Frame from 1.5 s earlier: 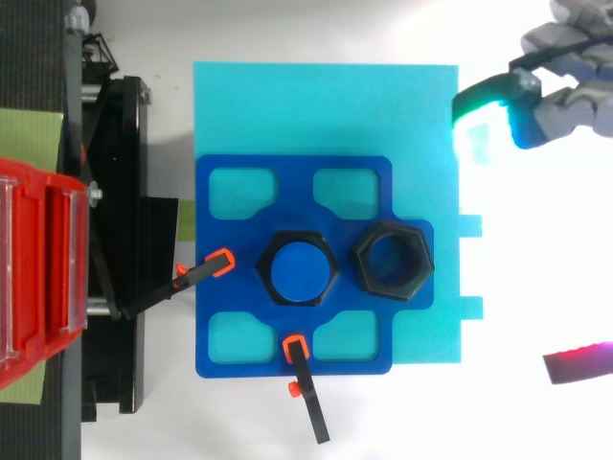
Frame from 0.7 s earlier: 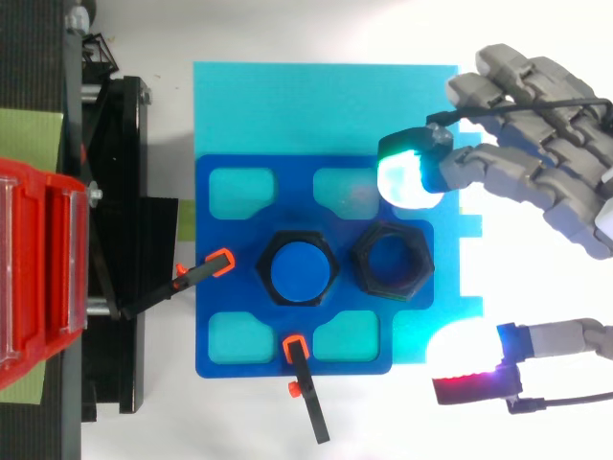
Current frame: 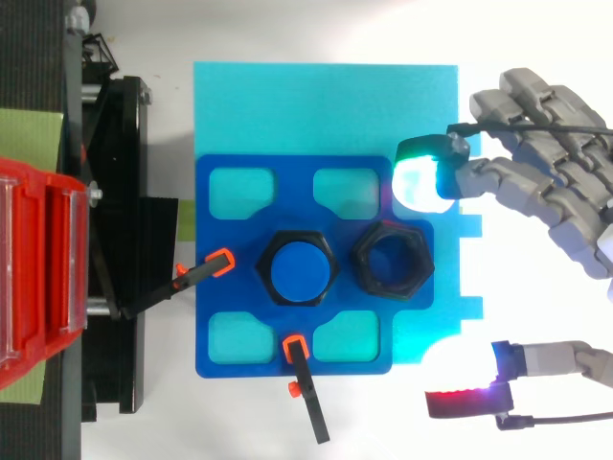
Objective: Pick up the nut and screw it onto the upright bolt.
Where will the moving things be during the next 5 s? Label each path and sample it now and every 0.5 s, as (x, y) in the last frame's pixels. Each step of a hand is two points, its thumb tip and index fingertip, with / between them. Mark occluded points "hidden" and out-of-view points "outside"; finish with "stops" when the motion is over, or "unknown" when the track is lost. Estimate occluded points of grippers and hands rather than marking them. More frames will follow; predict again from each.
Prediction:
black hex nut: (393, 260) (393, 260) (393, 260) (393, 260) (393, 260) (393, 260) (393, 260) (393, 260) (395, 257) (401, 265) (410, 273)
five-fingered robot hand: (448, 360)/(419, 190) (433, 353)/(408, 195) (419, 346)/(398, 201) (412, 332)/(395, 197) (413, 328)/(400, 200) (413, 326)/(402, 196) (408, 323)/(395, 193) (403, 322)/(385, 191) (403, 315)/(396, 200) (409, 324)/(405, 207) (425, 345)/(413, 202)

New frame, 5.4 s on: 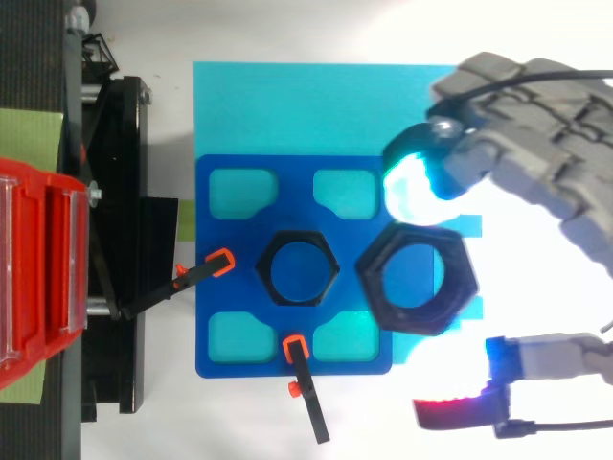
black hex nut: (417, 279) (313, 305) (294, 290) (310, 269) (313, 264) (310, 258) (306, 258) (297, 268) (296, 283) (296, 276) (296, 268)
five-fingered robot hand: (439, 362)/(419, 197) (342, 381)/(309, 225) (327, 364)/(285, 216) (340, 336)/(301, 197) (345, 330)/(306, 195) (341, 323)/(302, 186) (334, 324)/(297, 188) (324, 335)/(288, 199) (324, 349)/(284, 215) (329, 338)/(293, 205) (333, 327)/(302, 195)

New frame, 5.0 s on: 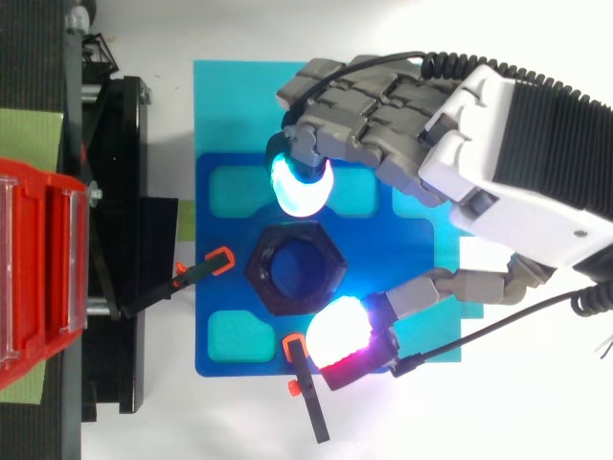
five-fingered robot hand: (333, 327)/(302, 195) (333, 327)/(302, 195) (336, 330)/(302, 197) (340, 325)/(291, 185) (334, 328)/(266, 179) (325, 333)/(239, 175) (302, 371)/(211, 209) (288, 391)/(208, 240) (298, 349)/(246, 227) (309, 307)/(284, 213) (313, 264)/(281, 173)

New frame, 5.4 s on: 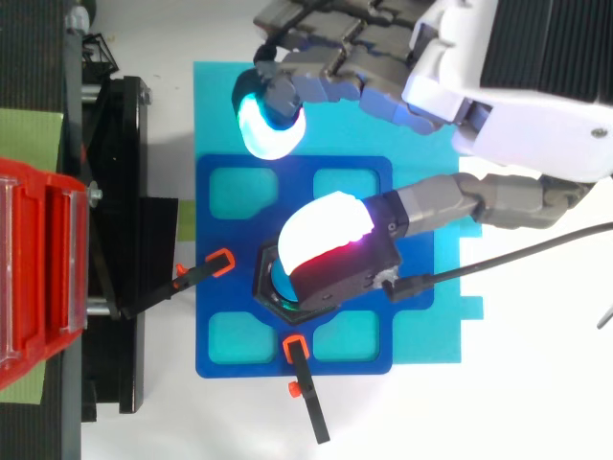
five-fingered robot hand: (315, 230)/(270, 135) (280, 346)/(202, 212) (247, 441)/(148, 298) (270, 437)/(199, 310) (280, 402)/(224, 287) (292, 348)/(247, 249) (309, 289)/(278, 207) (342, 228)/(313, 157) (330, 269)/(220, 153) (287, 417)/(170, 283) (292, 416)/(194, 292)

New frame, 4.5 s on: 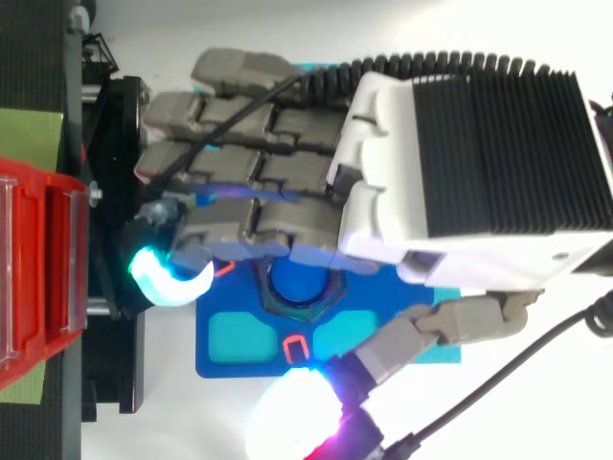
five-fingered robot hand: (287, 417)/(170, 283) (292, 416)/(194, 292) (302, 402)/(215, 288) (307, 387)/(230, 280) (313, 344)/(249, 248) (331, 279)/(266, 189) (354, 240)/(253, 134) (352, 338)/(219, 211) (336, 408)/(203, 281) (325, 402)/(206, 287) (312, 384)/(209, 280)

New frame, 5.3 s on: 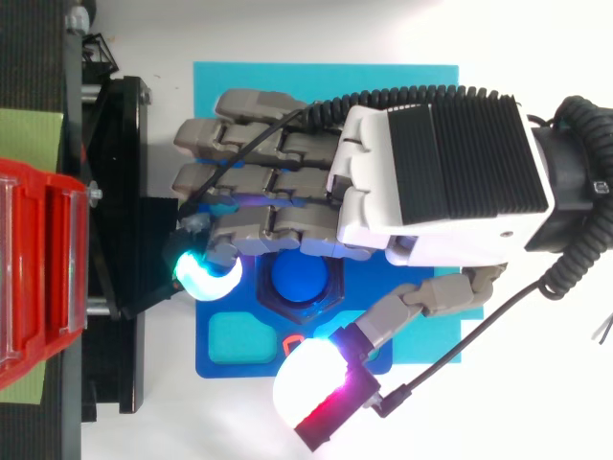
five-fingered robot hand: (305, 378)/(208, 280) (306, 353)/(232, 265) (318, 295)/(274, 226) (337, 266)/(279, 193) (356, 265)/(246, 169) (375, 264)/(214, 144) (344, 368)/(185, 249) (329, 406)/(190, 294) (335, 382)/(218, 275) (339, 354)/(242, 252) (343, 333)/(262, 233)

